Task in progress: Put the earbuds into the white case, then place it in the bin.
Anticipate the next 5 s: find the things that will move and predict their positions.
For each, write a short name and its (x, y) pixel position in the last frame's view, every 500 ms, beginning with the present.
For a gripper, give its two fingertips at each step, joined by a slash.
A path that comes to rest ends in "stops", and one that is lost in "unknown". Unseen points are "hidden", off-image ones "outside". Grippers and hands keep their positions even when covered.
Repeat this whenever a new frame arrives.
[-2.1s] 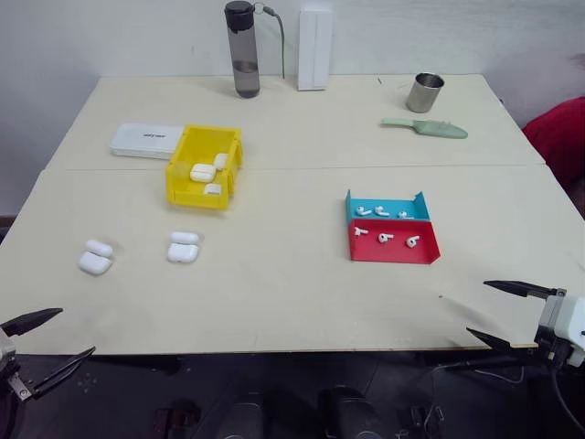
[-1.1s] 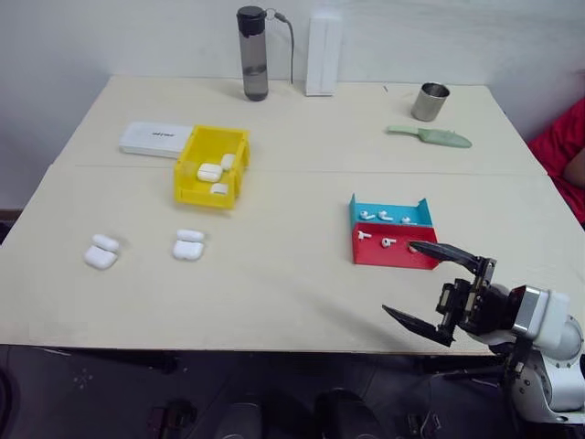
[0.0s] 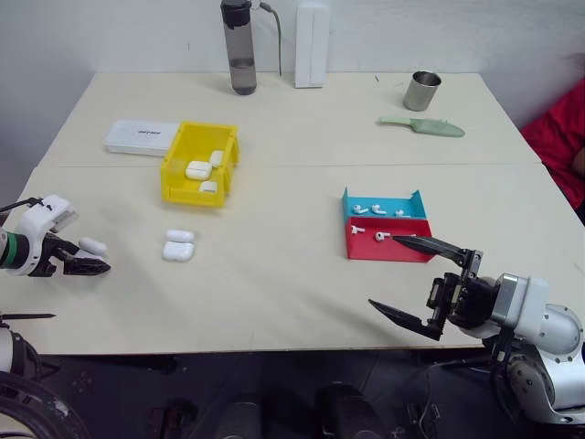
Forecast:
white earbud case: (90, 255) (90, 256) (110, 241) (206, 274) (273, 297) (281, 301) (284, 300) (284, 300) (284, 296) stops
white earbud: hidden (408, 239) (411, 240) (417, 242) stops
left gripper: (90, 252)/(112, 267) (91, 254)/(108, 271) (108, 241)/(123, 256) (215, 258)/(220, 301) (281, 276)/(287, 321) (290, 280)/(294, 326) (292, 279)/(298, 324) (290, 279)/(298, 324) (290, 276)/(298, 320) stops
right gripper: (392, 237)/(368, 299) (399, 247)/(378, 306) (405, 260)/(382, 317) (460, 283)/(439, 334) (488, 297)/(496, 345) (418, 235)/(409, 276) (410, 233)/(401, 256) (418, 233)/(416, 252) (418, 235)/(420, 253) stops

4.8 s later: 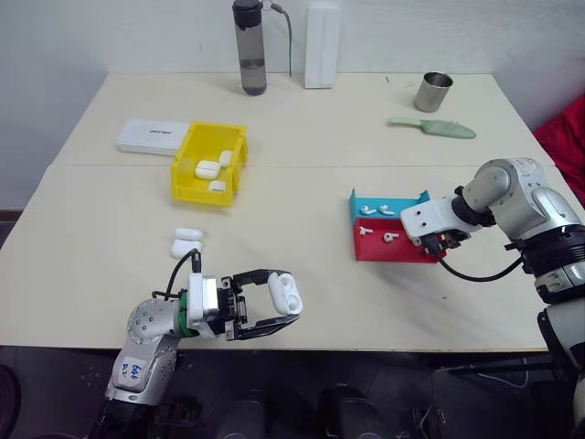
right gripper: (418, 236)/(423, 252) (416, 240)/(420, 250) (414, 241)/(417, 249) (412, 242)/(415, 248) (410, 241)/(412, 252) (401, 235)/(402, 259) (395, 233)/(395, 256) (394, 233)/(393, 254) (393, 234)/(393, 250) (389, 236)/(389, 247) (381, 227)/(380, 239)

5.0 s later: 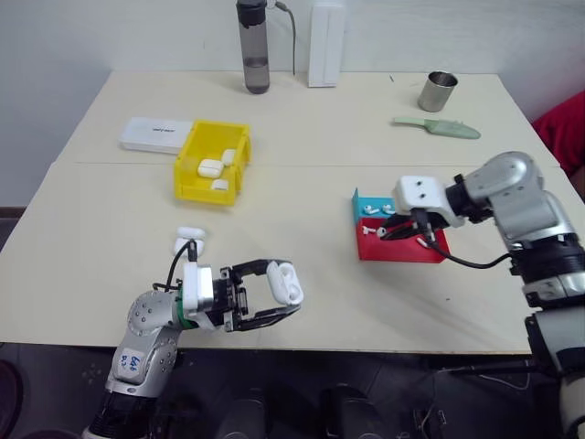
white earbud case: (285, 283) (285, 255) (291, 256) (298, 260) (300, 262) (301, 263) (303, 267) (305, 271) (308, 272) stops
white earbud: (383, 232) (359, 210) (314, 243) (300, 243) (308, 244) (309, 249) (310, 254) (312, 259) (315, 261) (319, 260) (320, 260)
left gripper: (290, 262)/(301, 306) (299, 237)/(300, 284) (303, 236)/(304, 285) (305, 238)/(310, 290) (307, 239)/(312, 291) (306, 241)/(312, 292) (307, 245)/(312, 295) (309, 250)/(314, 299) (312, 252)/(317, 300) (314, 250)/(319, 299) (315, 249)/(321, 298)
right gripper: (381, 227)/(380, 239) (355, 201)/(351, 222) (309, 234)/(307, 256) (294, 233)/(293, 254) (303, 235)/(302, 254) (305, 240)/(304, 259) (305, 244)/(305, 263) (306, 250)/(306, 268) (310, 252)/(310, 270) (313, 251)/(314, 270) (314, 251)/(316, 269)

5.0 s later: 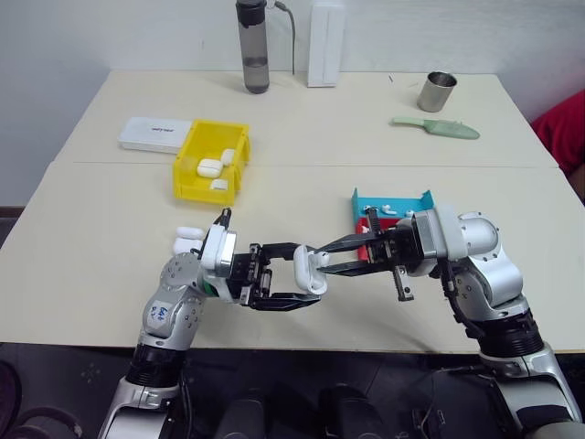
white earbud case: (311, 270) (309, 269) (310, 268) (303, 261) (280, 268) (279, 264) (282, 261) (288, 265) (287, 262) stops
white earbud: hidden hidden hidden (428, 244) (423, 241) (424, 241) (418, 238) (416, 244) stops
white earbud: (320, 260) (317, 257) (316, 256) (309, 248) (283, 256) (282, 253) (285, 250) (290, 254) (289, 252) stops
white earbud: (412, 214) hidden (409, 213) hidden (409, 213) (410, 212) (405, 209) hidden (404, 212) (405, 212) (400, 207)
left gripper: (315, 249)/(321, 298) (314, 248)/(319, 297) (316, 248)/(321, 297) (314, 240)/(317, 289) (289, 249)/(294, 292) (287, 246)/(293, 288) (289, 243)/(297, 285) (294, 246)/(304, 289) (293, 243)/(303, 287) (290, 243)/(300, 285) (290, 241)/(299, 283)
right gripper: (314, 251)/(316, 269) (311, 248)/(313, 266) (315, 242)/(321, 273) (365, 229)/(372, 282) (499, 247)/(477, 284) (455, 177)/(434, 210) (419, 179)/(412, 201) (405, 197)/(402, 213) (403, 203)/(401, 217) (404, 206)/(401, 217) (399, 203)/(396, 212)

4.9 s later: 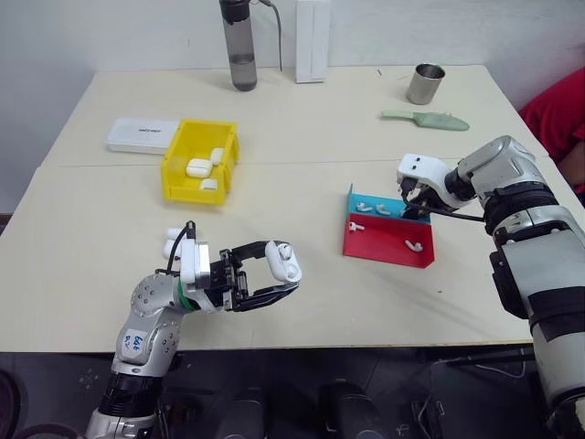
white earbud case: (283, 262) (284, 251) (290, 243) (294, 241) (295, 242) (296, 243) (293, 243) (306, 256) (314, 267) (263, 204) (206, 143)
white earbud: (285, 252) (286, 241) (294, 232) (298, 230) (299, 230) (298, 231) (296, 232) hidden hidden hidden hidden
white earbud: (405, 212) (379, 187) (331, 213) (303, 237) (303, 240) (303, 245) (301, 249) hidden hidden hidden hidden
left gripper: (290, 243)/(299, 285) (291, 233)/(299, 276) (299, 226)/(304, 268) (304, 223)/(309, 266) (305, 224)/(310, 266) (304, 226)/(310, 266) (300, 226)/(306, 266) (308, 237)/(314, 276) (316, 249)/(319, 286) (259, 193)/(271, 223) (195, 137)/(220, 155)
right gripper: (404, 209)/(401, 218) (381, 180)/(375, 191) (332, 204)/(326, 219) (304, 228)/(298, 245) (305, 231)/(299, 248) (303, 235)/(301, 253) (338, 242)/(339, 274) (328, 247)/(328, 267) (317, 258)/(315, 262) (376, 243)/(361, 262) (426, 214)/(394, 251)

